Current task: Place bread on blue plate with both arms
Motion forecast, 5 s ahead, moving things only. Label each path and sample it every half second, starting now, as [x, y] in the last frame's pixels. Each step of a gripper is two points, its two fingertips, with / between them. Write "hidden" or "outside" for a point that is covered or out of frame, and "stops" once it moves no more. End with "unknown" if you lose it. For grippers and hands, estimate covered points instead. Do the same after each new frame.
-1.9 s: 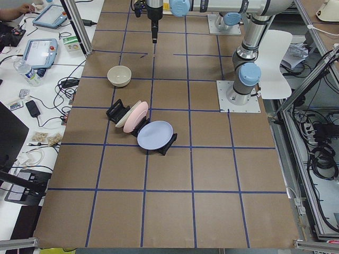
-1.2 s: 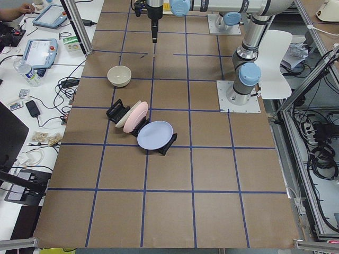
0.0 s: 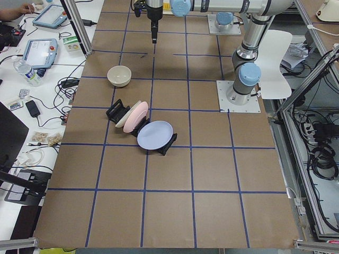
blue plate: [155, 135] [155, 135] [155, 135] [155, 135] [155, 135] [155, 135] [156, 136] [156, 136] [157, 135] [161, 125] [160, 99]
left gripper: [154, 43]/[154, 42] [155, 62]/[157, 59] [157, 80]/[159, 77] [160, 101]/[163, 97] [164, 122]/[168, 117] [168, 143]/[173, 138] [169, 148]/[173, 143] [170, 146]/[173, 143] [171, 143]/[174, 141] [175, 134]/[177, 132] [173, 108]/[175, 106]

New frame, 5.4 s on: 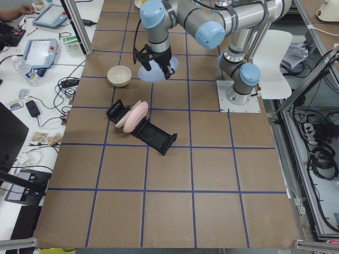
blue plate: [158, 69] [154, 55] [151, 42] [152, 45] [154, 49] stops
yellow ridged bread: hidden hidden hidden hidden [161, 11] [161, 19] [160, 32] [159, 44] [160, 45] stops
left gripper: [167, 79]/[169, 77] [159, 65]/[159, 63] [150, 52]/[150, 50] [149, 55]/[149, 53] [148, 58]/[148, 56] [149, 55]/[149, 52] [152, 47]/[152, 45] [154, 40]/[154, 38] stops
right gripper: outside outside outside outside [161, 13]/[160, 10] [161, 21]/[160, 17] [160, 33]/[160, 30] [159, 44]/[159, 41] [152, 34]/[152, 31] [145, 23]/[145, 20] outside

